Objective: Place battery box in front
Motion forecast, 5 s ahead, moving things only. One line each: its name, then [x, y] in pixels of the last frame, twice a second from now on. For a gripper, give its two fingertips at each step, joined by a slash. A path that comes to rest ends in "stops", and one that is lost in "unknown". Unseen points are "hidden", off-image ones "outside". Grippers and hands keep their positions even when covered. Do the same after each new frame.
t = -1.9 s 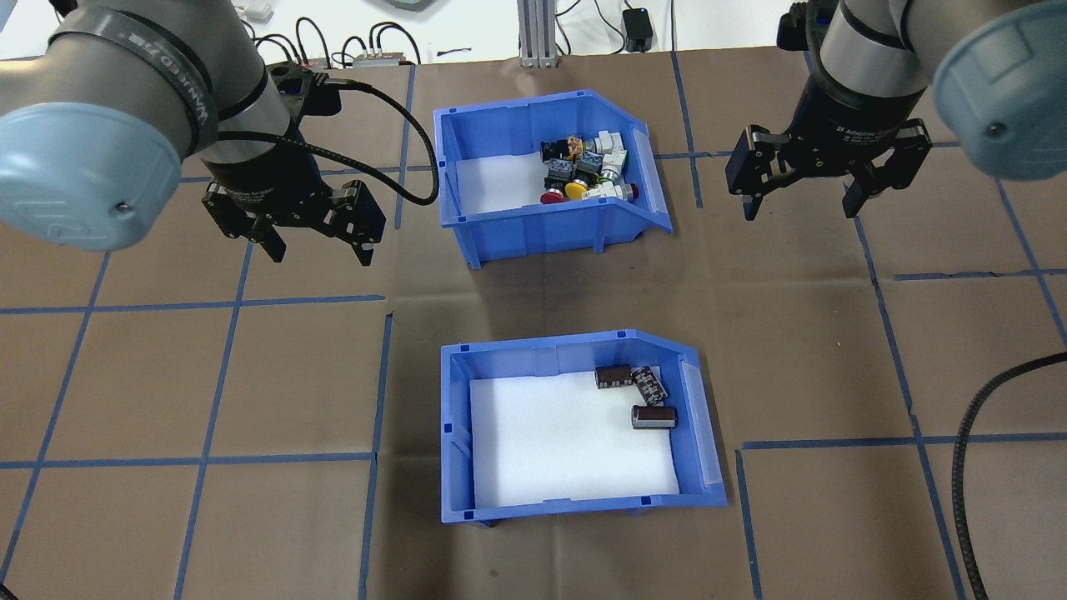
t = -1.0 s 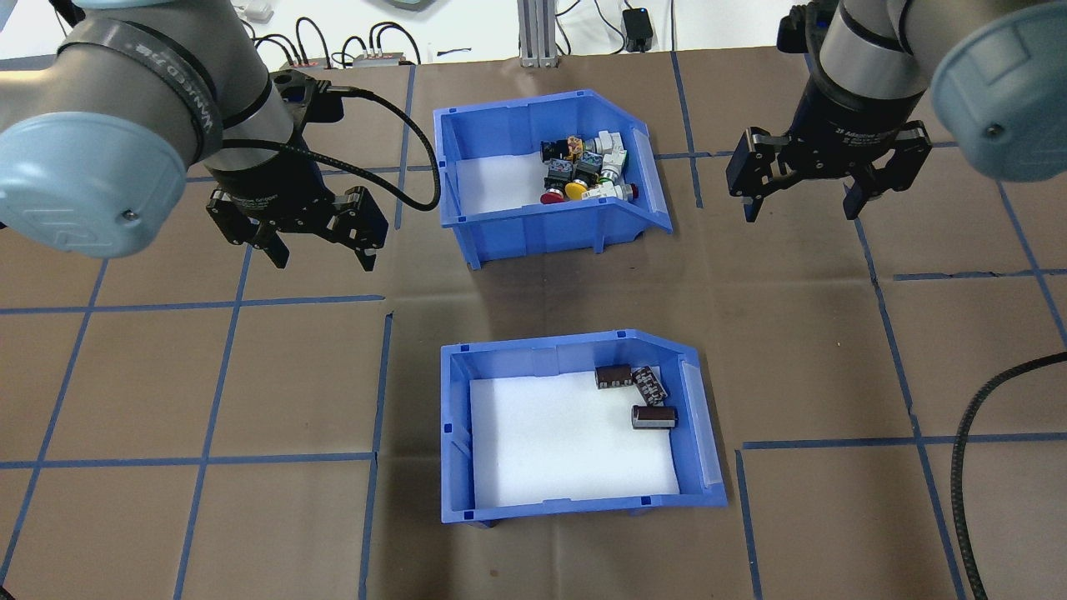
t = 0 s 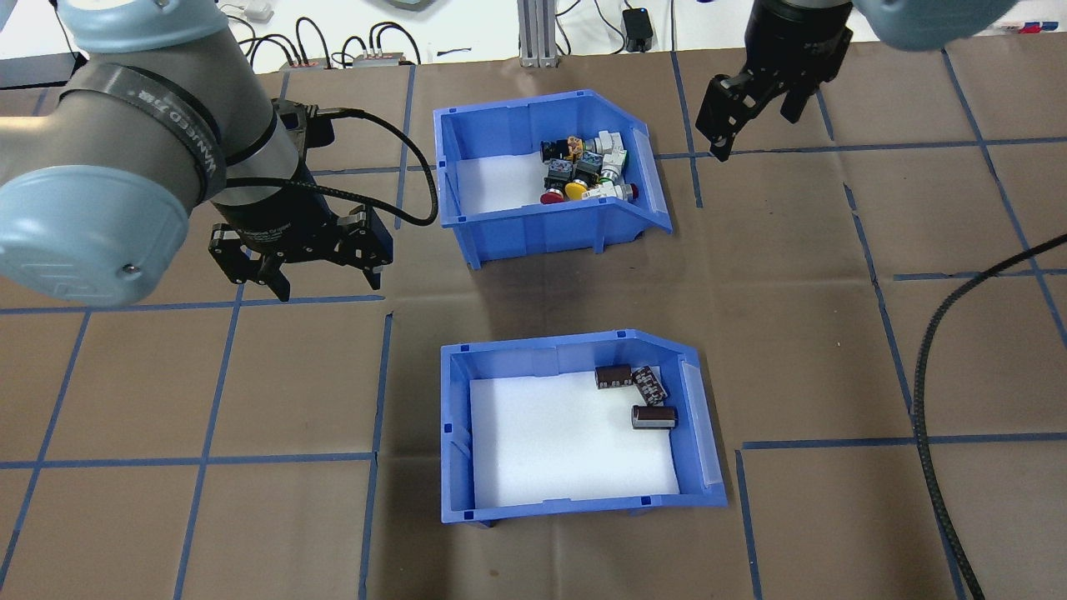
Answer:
blue bin with push buttons: [550, 177] [550, 177] [550, 177] [550, 177] [550, 177] [550, 176] [550, 174] [581, 142] [664, 107] [780, 115] [882, 203]
blue bin with black batteries: [580, 427] [580, 427] [580, 427] [580, 427] [580, 427] [580, 427] [580, 427] [580, 427] [580, 416] [572, 383] [482, 275]
robot's left gripper: [290, 294]/[374, 283] [294, 333]/[372, 294] [355, 438]/[404, 367] [442, 516]/[462, 432] [516, 520]/[515, 439] [530, 528]/[524, 449] [539, 543]/[534, 470] [549, 517]/[548, 504] [558, 492]/[558, 492] [538, 441]/[538, 441] [456, 341]/[456, 341]
robot's right gripper: [720, 154]/[787, 120] [635, 136]/[666, 83] [571, 176]/[576, 119] [545, 208]/[544, 154] [538, 235]/[537, 181] [535, 241]/[534, 216] [531, 220]/[531, 220] [551, 185]/[551, 185] [677, 141]/[677, 141] [830, 176]/[830, 176] [898, 254]/[898, 254]

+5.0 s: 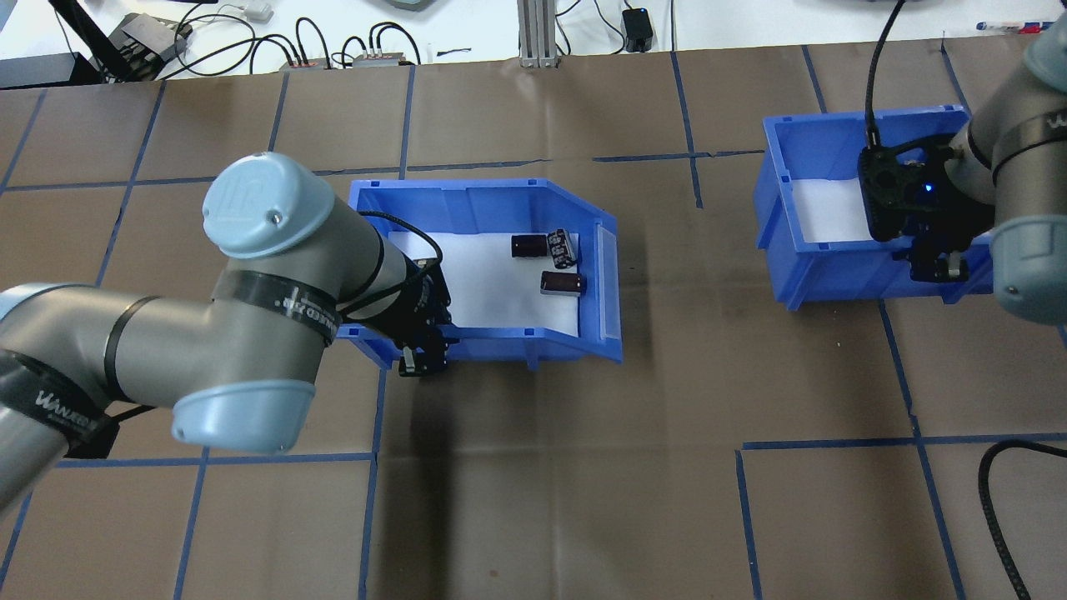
blue bin with push buttons: [884, 205] [888, 220] [876, 266] [864, 320] [825, 366] [797, 391] [773, 400] [748, 397] [710, 383] [655, 369] [622, 363]
blue bin with black batteries: [480, 273] [500, 200] [560, 178] [563, 175] [559, 183] stops
robot's left gripper: [456, 339]/[456, 339] [488, 239]/[488, 239] [539, 229]/[539, 227] [538, 247]/[538, 196] [537, 246]/[536, 194] [510, 242]/[521, 187] [417, 247]/[465, 197] [309, 242]/[390, 227] [277, 244]/[359, 255] [269, 263]/[350, 280] [263, 263]/[345, 280]
robot's right gripper: [899, 255]/[899, 255] [909, 281]/[909, 281] [899, 326]/[899, 326] [875, 402]/[875, 402] [837, 449]/[837, 449] [806, 464]/[806, 464] [771, 479]/[771, 479] [750, 473]/[750, 473] [693, 454]/[693, 454] [626, 444]/[626, 444] [588, 437]/[588, 437]

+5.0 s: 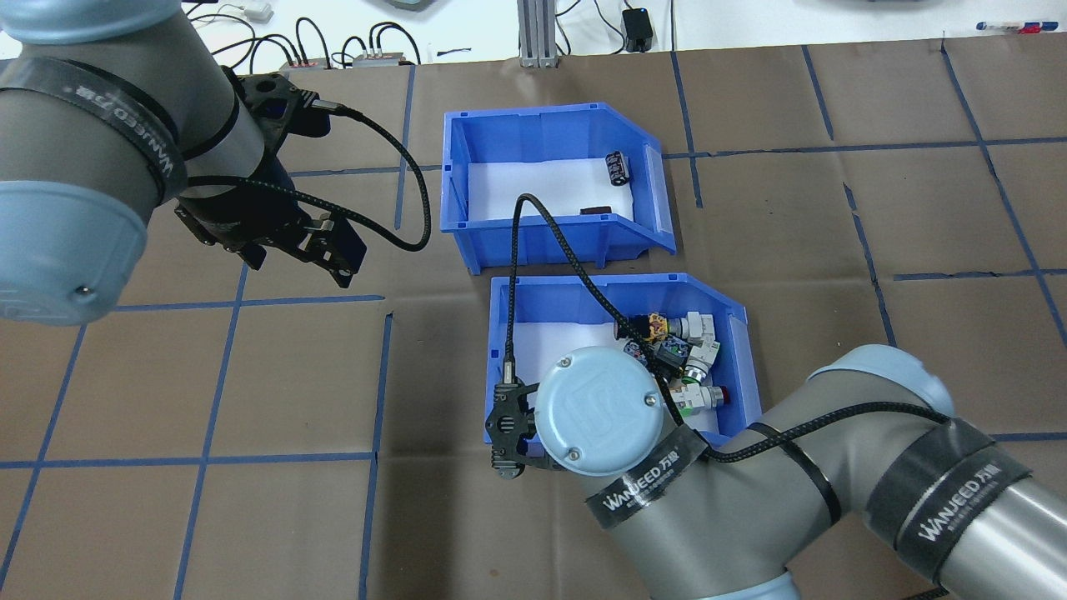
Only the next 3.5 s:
blue bin with push buttons: [622, 363] [600, 362] [600, 364] stops
robot's left gripper: [263, 263]/[345, 280] [262, 262]/[344, 279] [251, 269]/[335, 286] [246, 292]/[330, 309] [267, 292]/[349, 306] [266, 289]/[349, 304] [271, 274]/[353, 288] [273, 275]/[354, 288]
robot's right gripper: [587, 437]/[587, 437] [579, 441]/[579, 430] [581, 476]/[580, 398] [590, 461]/[591, 382] [654, 395]/[679, 316] [726, 312]/[790, 259] [746, 239]/[833, 224] [748, 216]/[837, 218]

